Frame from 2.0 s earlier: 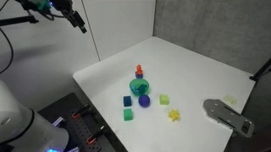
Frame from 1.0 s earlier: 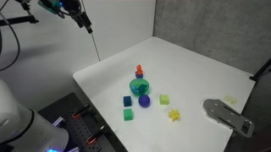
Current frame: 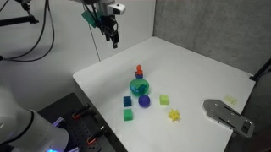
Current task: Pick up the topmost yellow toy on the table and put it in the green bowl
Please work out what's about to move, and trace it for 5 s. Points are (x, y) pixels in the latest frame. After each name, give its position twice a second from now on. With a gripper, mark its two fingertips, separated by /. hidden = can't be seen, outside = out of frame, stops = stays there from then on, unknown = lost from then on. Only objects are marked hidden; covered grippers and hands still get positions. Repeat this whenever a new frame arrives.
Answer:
gripper: (115, 48)/(108, 41) (131, 59)/(126, 51) (147, 71)/(145, 61) (152, 76)/(150, 66) (159, 75)/(157, 64) (171, 85)/(171, 74) (176, 102)/(176, 91) (178, 115)/(178, 103) (177, 118)/(177, 107) (176, 118)/(175, 107) (176, 118)/(175, 110)

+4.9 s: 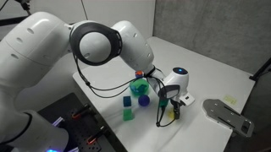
yellow star toy: (174, 115) (175, 109) (169, 96) (160, 86) (146, 87) (139, 87) (139, 88) stops
gripper: (176, 119)/(175, 109) (176, 113)/(176, 108) (179, 96)/(179, 91) (163, 90)/(162, 85) (148, 90)/(148, 85) (141, 87)/(140, 82) (142, 86)/(139, 78) (143, 80)/(140, 71) (147, 69)/(141, 60) (149, 62)/(140, 53) (142, 55)/(130, 47)

